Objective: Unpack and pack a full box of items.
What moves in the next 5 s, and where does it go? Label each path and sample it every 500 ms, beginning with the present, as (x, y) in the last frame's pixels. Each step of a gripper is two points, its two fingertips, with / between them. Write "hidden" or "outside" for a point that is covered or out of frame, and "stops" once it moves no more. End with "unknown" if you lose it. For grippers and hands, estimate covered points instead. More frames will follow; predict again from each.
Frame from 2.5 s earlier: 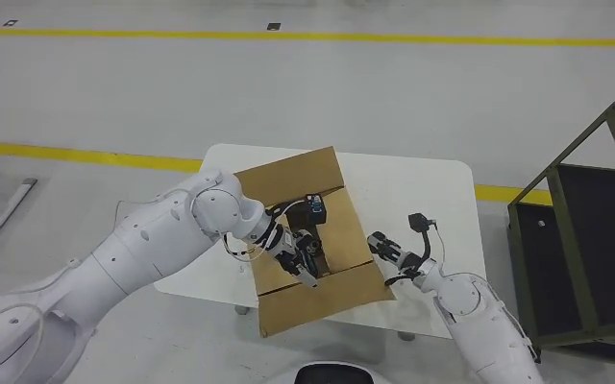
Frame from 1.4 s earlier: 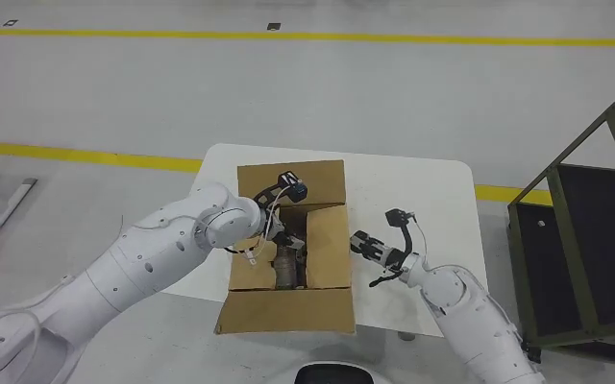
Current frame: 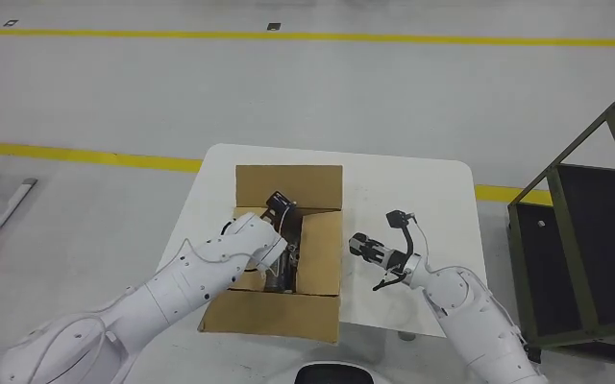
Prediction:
cardboard box: (283, 252) (293, 253) (303, 254) (312, 254) (313, 255) (313, 255) (312, 255) (310, 256) (300, 256) (293, 253) (293, 253)
clear plastic water bottle: (277, 263) (287, 263) (297, 263) (304, 263) (304, 262) (304, 264) (305, 265) (304, 265) (298, 266) (285, 265) (285, 265)
white spray bottle: hidden hidden hidden (288, 259) (286, 259) (287, 262) (287, 263) (287, 263) (279, 264) (263, 264) (263, 264)
green-handled adjustable wrench: (290, 268) (300, 268) (310, 269) (318, 268) (317, 267) (318, 269) (319, 270) (318, 270) (312, 271) (303, 270) (303, 270)
round metal flange: (296, 256) (306, 258) (317, 260) (325, 261) (325, 261) (326, 263) (327, 264) (325, 264) (318, 262) (310, 260) (310, 260)
robot's left gripper: (243, 223)/(277, 253) (256, 229)/(264, 236) (274, 225)/(276, 227) (272, 217)/(274, 219) (211, 192)/(256, 217) (203, 206)/(248, 232) (203, 207)/(248, 231) (207, 207)/(251, 234) (217, 190)/(262, 223) (263, 203)/(303, 242) (271, 206)/(308, 246)
robot's right gripper: (348, 241)/(348, 241) (350, 239)/(350, 239) (359, 229)/(359, 229) (350, 231)/(350, 231) (349, 238)/(349, 238) (350, 231)/(350, 231) (368, 216)/(369, 216) (404, 231)/(404, 231) (360, 242)/(360, 242) (366, 226)/(367, 226) (389, 223)/(389, 223)

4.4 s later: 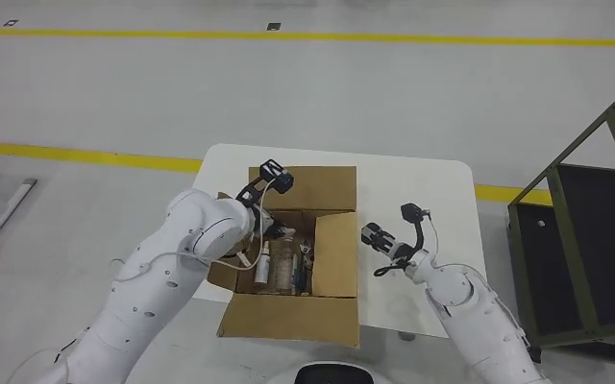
robot's left gripper: (254, 198)/(295, 236) (271, 206)/(308, 246) (286, 224)/(320, 262) (292, 244)/(324, 271) (292, 258)/(326, 275) (302, 270)/(331, 272) (311, 272)/(337, 269) (325, 243)/(345, 244) (356, 237)/(385, 250) (365, 246)/(396, 263) (364, 248)/(396, 265)
robot's right gripper: (361, 229)/(361, 229) (388, 223)/(388, 223) (385, 227)/(385, 227) (377, 235)/(377, 235) (362, 241)/(362, 241) (354, 245)/(354, 245) (350, 245)/(351, 246) (360, 238)/(360, 238) (417, 229)/(423, 233) (433, 232)/(436, 246) (416, 231)/(422, 253)

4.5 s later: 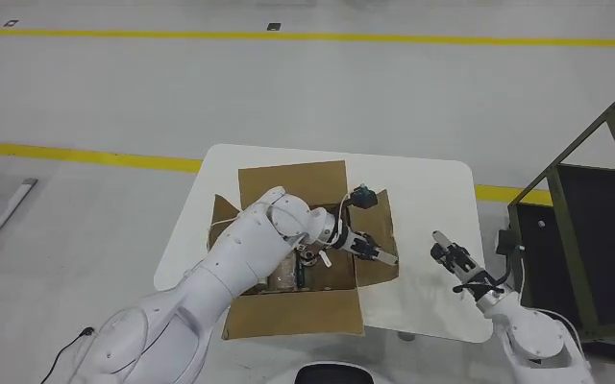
cardboard box: (298, 250) (299, 249) (300, 248) (305, 247) (324, 243) stops
clear plastic water bottle: (284, 261) (284, 261) (284, 260) (288, 259) (309, 255) stops
white spray bottle: (262, 263) (262, 263) (262, 262) (267, 261) (291, 258) stops
green-handled adjustable wrench: (300, 265) (300, 265) (301, 264) (305, 263) (323, 259) (320, 259) (320, 259) (321, 259) stops
round metal flange: (307, 257) (308, 257) (309, 257) (313, 256) (331, 252) (329, 252) (329, 252) (330, 252) (330, 252) stops
robot's left gripper: (365, 246)/(396, 263) (364, 248)/(396, 265) (362, 247)/(393, 263) (346, 232)/(375, 249) (327, 218)/(354, 234) (322, 227)/(350, 244) (323, 228)/(351, 245) (302, 228)/(342, 244) (302, 228)/(342, 244) (302, 228)/(342, 244) (297, 228)/(338, 245)
robot's right gripper: (433, 232)/(436, 246) (416, 231)/(422, 253) (389, 237)/(392, 244) (399, 235)/(399, 235) (418, 237)/(418, 237) (427, 222)/(429, 233) (442, 208)/(468, 214) (449, 211)/(449, 211) stops

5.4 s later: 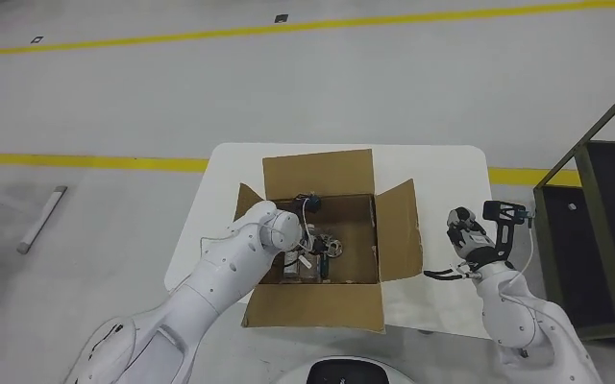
cardboard box: (322, 241) (322, 241) (322, 241) (322, 241) (322, 241) (322, 240) (322, 240) (322, 240) (320, 239) (326, 236) (341, 227)
clear plastic water bottle: (308, 253) (308, 253) (308, 253) (309, 253) (309, 253) (309, 252) (313, 248) (314, 246) (313, 246) (317, 243) (311, 233)
green-handled adjustable wrench: (325, 256) (325, 256) (325, 256) (325, 256) (325, 256) (325, 256) (325, 255) (325, 255) (324, 255) (330, 252) (343, 244)
round metal flange: (333, 249) (333, 249) (333, 249) (333, 249) (333, 249) (333, 248) (333, 248) (333, 248) (333, 247) (338, 244) (352, 236)
robot's left gripper: (293, 241)/(336, 253) (294, 247)/(337, 258) (293, 245)/(336, 257) (289, 249)/(332, 261) (296, 252)/(323, 258) (297, 252)/(319, 257) (301, 242)/(324, 248) (306, 240)/(330, 246) (305, 240)/(329, 246) (306, 240)/(330, 247) (303, 228)/(329, 240)
robot's right gripper: (449, 211)/(449, 211) (449, 211)/(449, 211) (449, 211)/(449, 211) (449, 211)/(449, 211) (449, 211)/(449, 211) (449, 211)/(449, 211) (426, 211)/(457, 217) (390, 238)/(415, 247) (386, 238)/(398, 243) (397, 235)/(397, 235) (416, 228)/(416, 228)

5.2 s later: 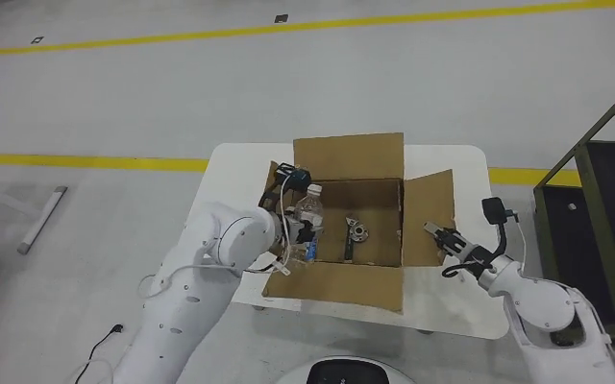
cardboard box: (348, 223) (352, 225) (353, 227) (353, 227) (362, 225) (366, 225) (369, 226) (369, 226) (365, 227) stops
clear plastic water bottle: (306, 228) (263, 208) (225, 231) (229, 233) (232, 254) (243, 263) (248, 264) stops
white spray bottle: hidden (311, 236) (309, 236) (309, 236) (320, 234) stops
green-handled adjustable wrench: (350, 239) (352, 240) (350, 241) (350, 241) (357, 239) stops
round metal flange: (358, 232) (360, 234) (358, 236) (358, 236) (367, 234) stops
robot's left gripper: (296, 219)/(323, 231) (254, 200)/(284, 210) (212, 225)/(241, 232) (217, 228)/(245, 235) (220, 246)/(246, 254) (233, 251)/(255, 262) (236, 256)/(258, 264) (230, 253)/(269, 266) (230, 235)/(274, 249) (220, 215)/(268, 221) (245, 201)/(291, 205)
robot's right gripper: (423, 224)/(423, 224) (427, 229)/(427, 229) (425, 234)/(425, 234) (427, 233)/(427, 233) (438, 231)/(438, 232) (441, 232)/(441, 232) (445, 234)/(445, 234) (445, 235)/(445, 235) (441, 237)/(442, 237) (438, 233)/(438, 233) (437, 233)/(437, 233)

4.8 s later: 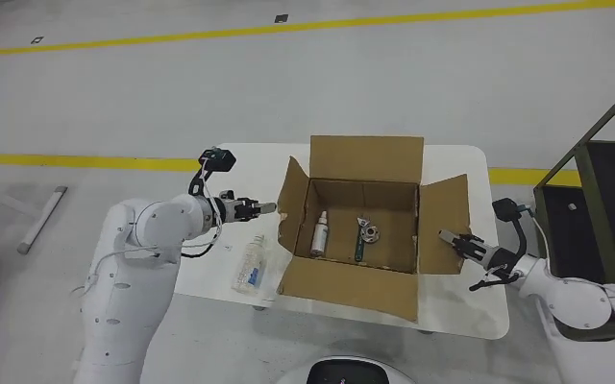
cardboard box: (364, 226) (361, 227) (357, 226) (359, 227) (358, 234) stops
white spray bottle: (320, 234) (318, 234) (316, 235) (318, 241) (318, 249) (327, 252) stops
green-handled adjustable wrench: (360, 239) (358, 241) (357, 240) (357, 242) (353, 251) (353, 252) (353, 252) (353, 252) (353, 252) (353, 252) hidden
round metal flange: (370, 234) (368, 235) (366, 234) (366, 234) (362, 243) (361, 245) (361, 245) (361, 245) (361, 245) hidden hidden
robot's left gripper: (231, 202)/(277, 208) (254, 197)/(299, 202) (267, 204)/(289, 205) (288, 224)/(289, 224) (279, 228)/(292, 230) (247, 209)/(292, 215) (234, 204)/(281, 209) (218, 193)/(269, 201) (208, 187)/(261, 193) stops
robot's right gripper: (437, 233)/(438, 233) (434, 235)/(434, 235) (434, 232)/(434, 232) (436, 227)/(436, 227) (434, 225)/(448, 232) (465, 185)/(490, 195) (415, 185)/(420, 185) (406, 190)/(406, 190) (355, 227)/(355, 227) (352, 220)/(352, 220) (339, 234)/(339, 234)

